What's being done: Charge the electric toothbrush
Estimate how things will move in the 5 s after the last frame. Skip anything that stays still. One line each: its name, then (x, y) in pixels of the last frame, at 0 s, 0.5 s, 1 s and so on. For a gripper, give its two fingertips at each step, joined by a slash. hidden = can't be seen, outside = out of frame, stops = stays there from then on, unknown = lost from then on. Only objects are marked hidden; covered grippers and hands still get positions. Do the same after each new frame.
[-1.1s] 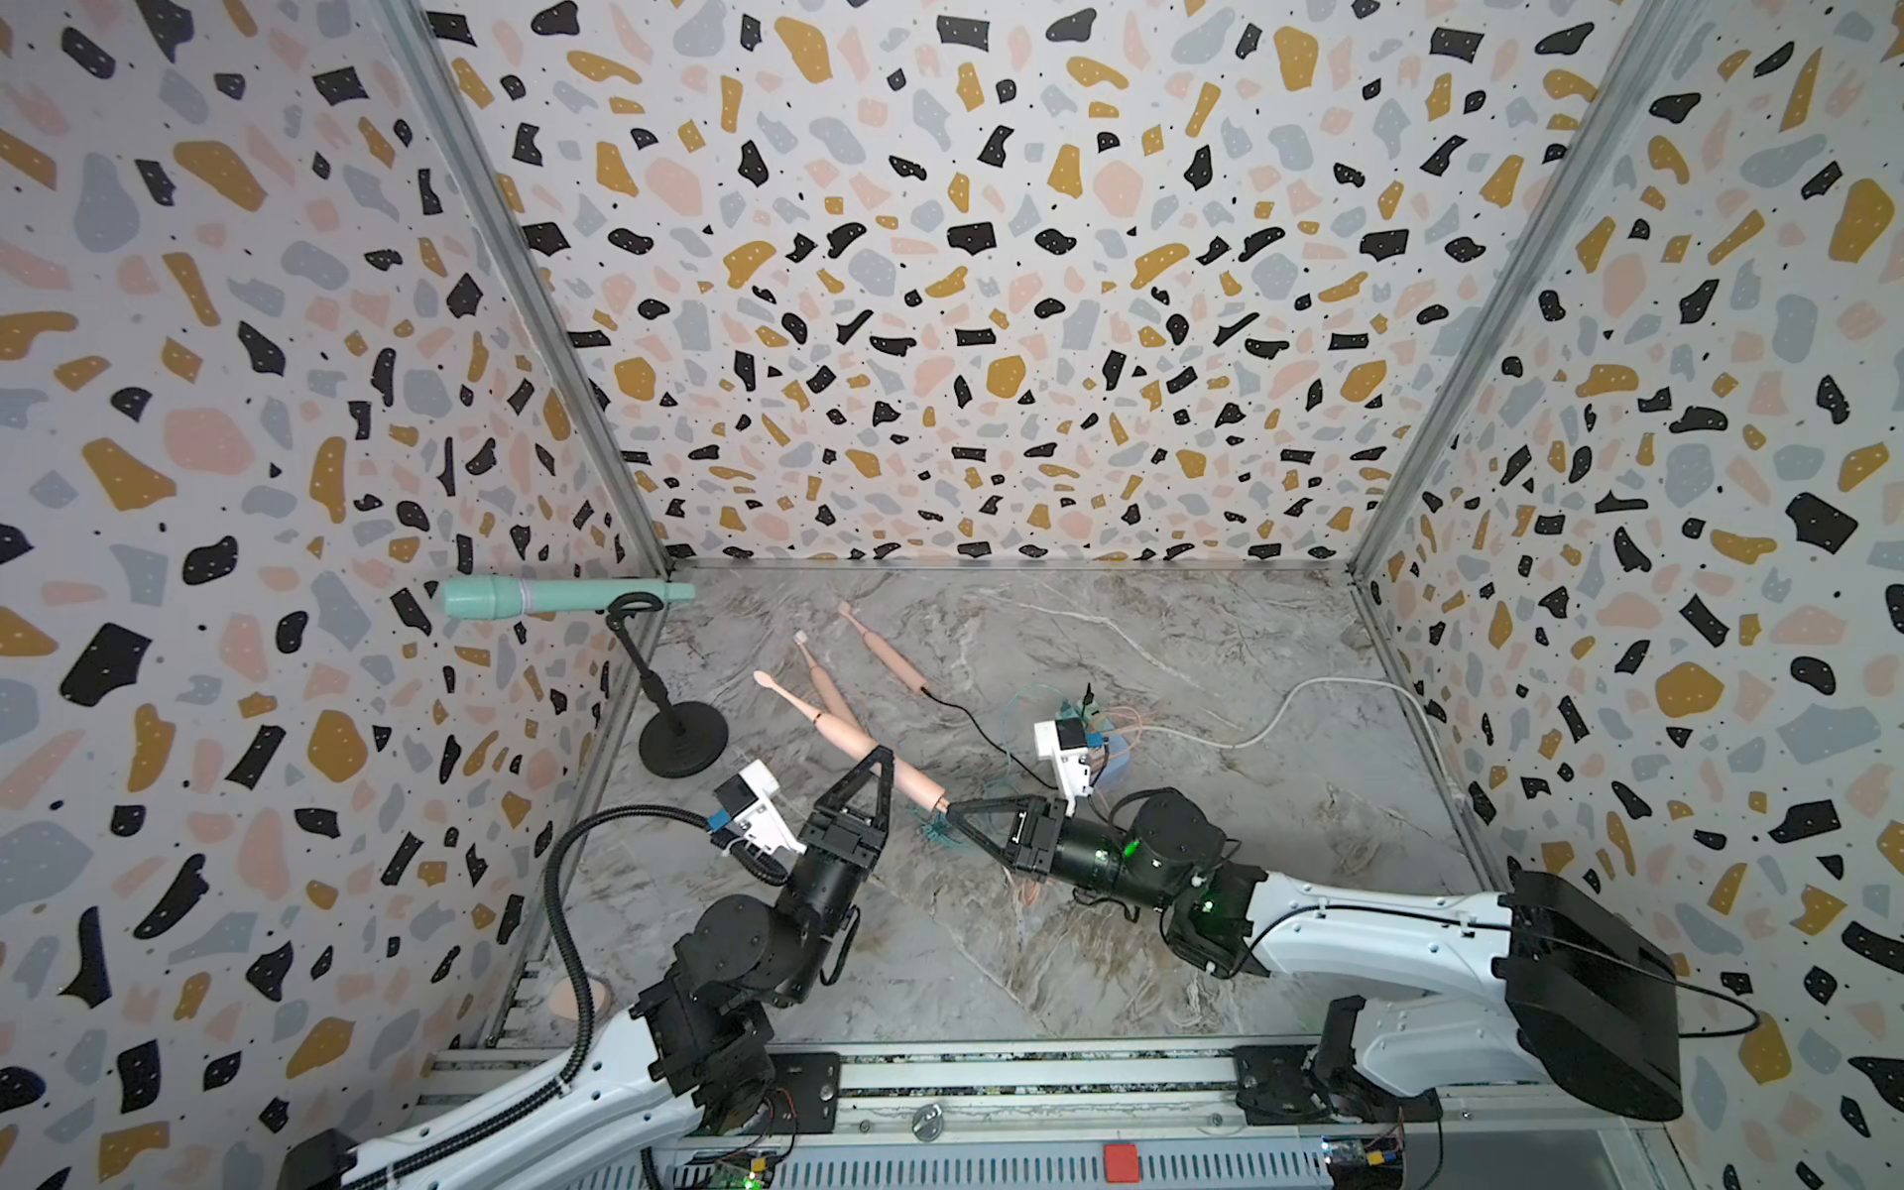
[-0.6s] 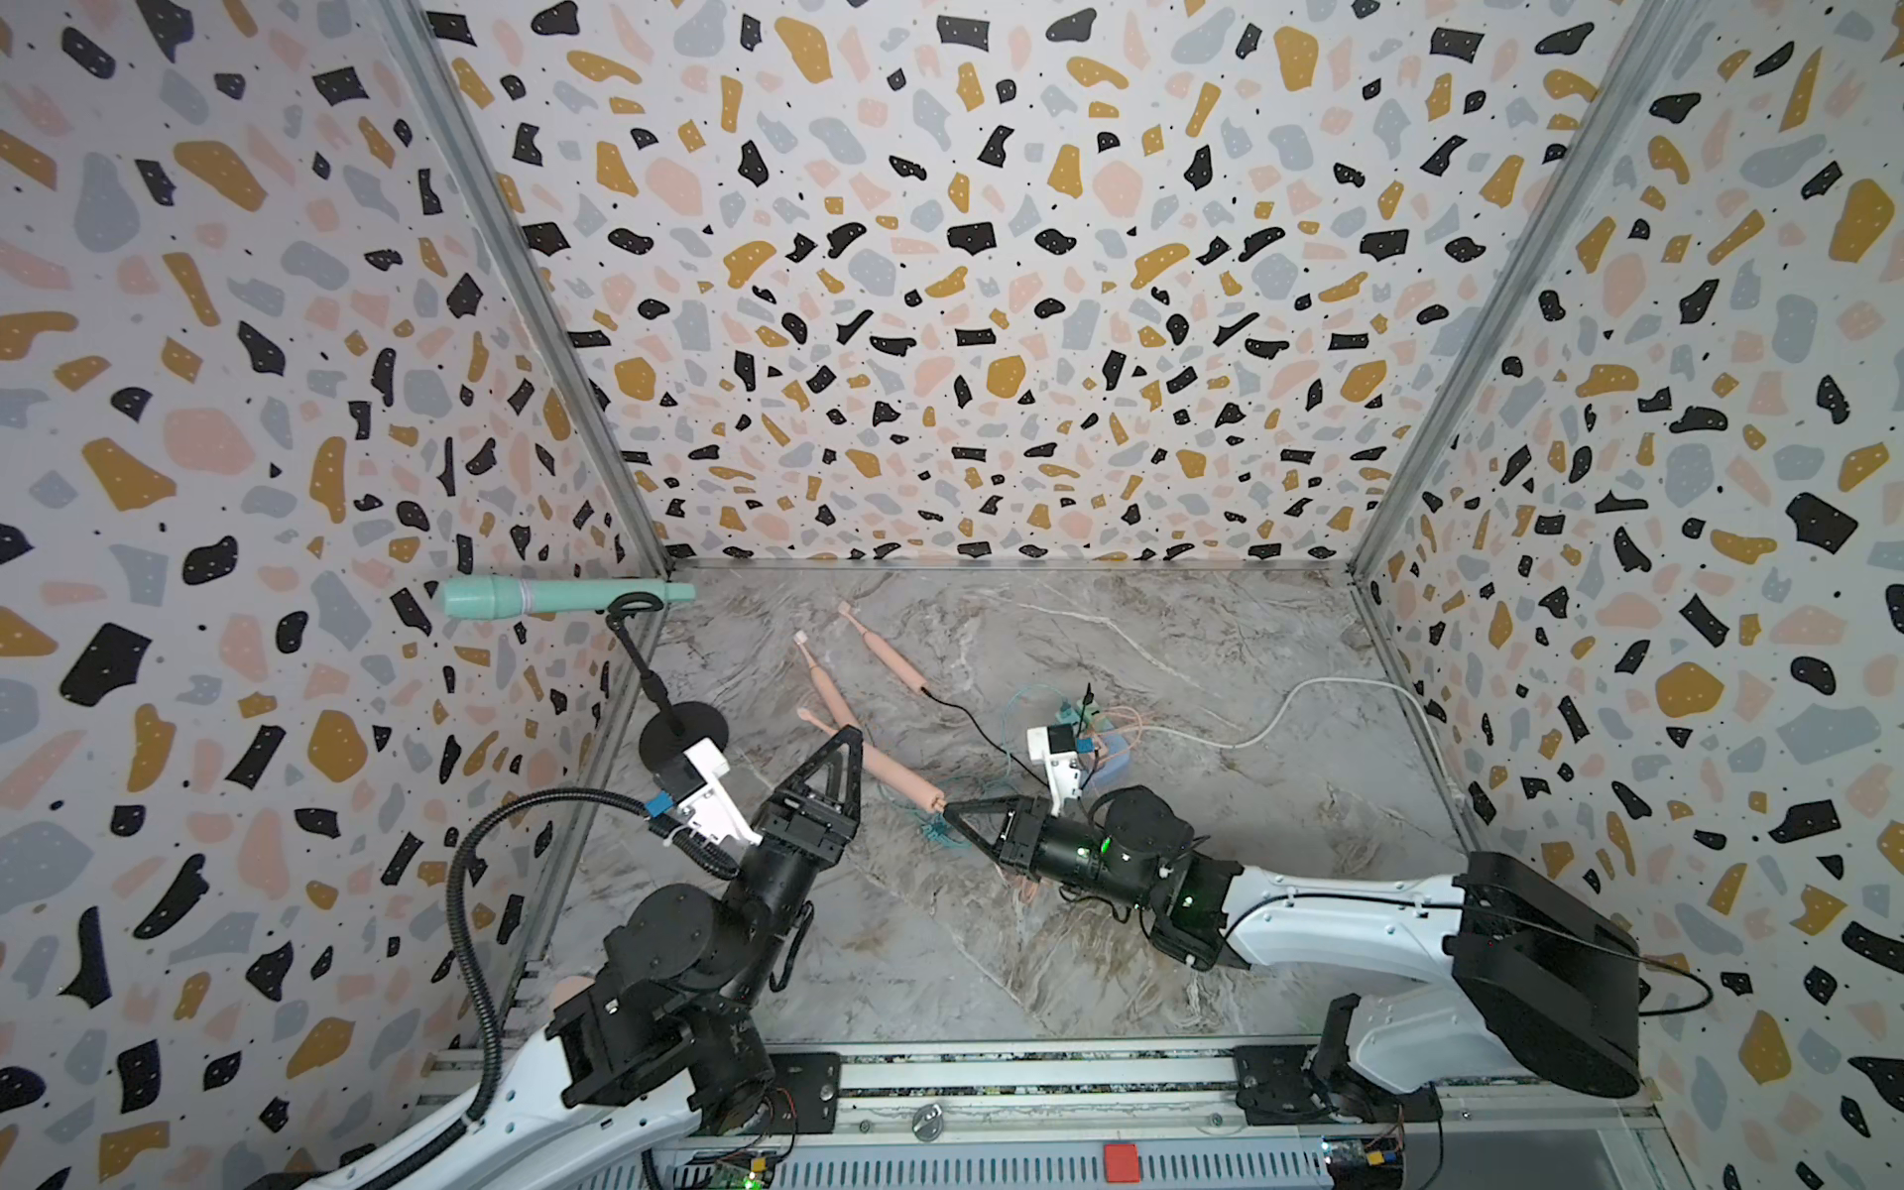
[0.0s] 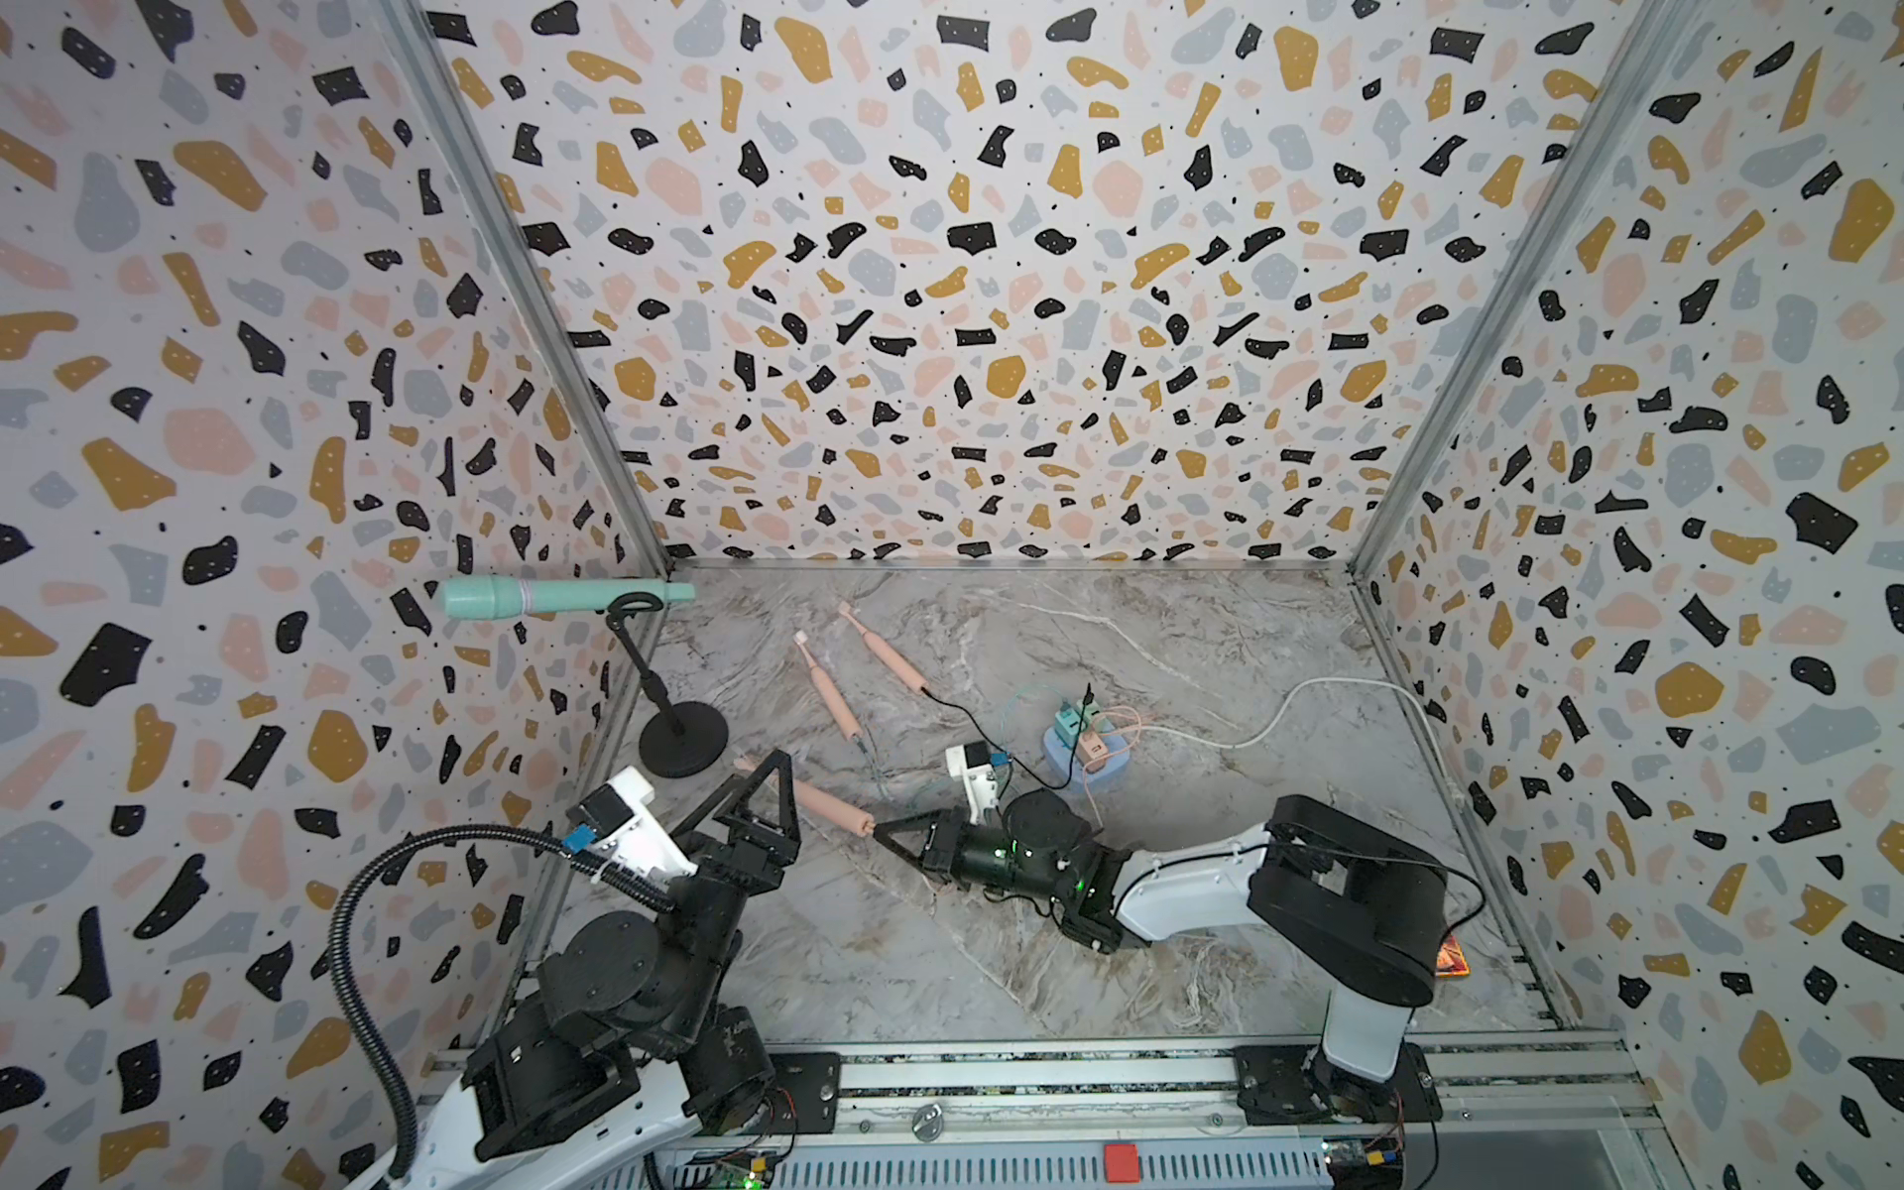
pink electric toothbrush: (818, 803) (803, 824) stops
robot's left gripper: (747, 775)/(789, 754) (731, 791)/(779, 770) (732, 793)/(781, 771) (731, 794)/(781, 772) (714, 808)/(787, 768) (684, 786)/(773, 741) (678, 783)/(758, 747) (683, 762)/(762, 730) (679, 759)/(759, 727) (684, 758)/(764, 729) (698, 760)/(777, 737)
robot's right gripper: (877, 831)/(878, 831) (857, 849)/(858, 850) (853, 859)/(856, 863) (856, 857)/(871, 872) (824, 773)/(867, 759) (1162, 649)/(1241, 647) (1243, 731)/(1321, 742) (1242, 720)/(1320, 727) (1248, 718)/(1324, 726) (1245, 734)/(1321, 740) (1245, 734)/(1320, 739)

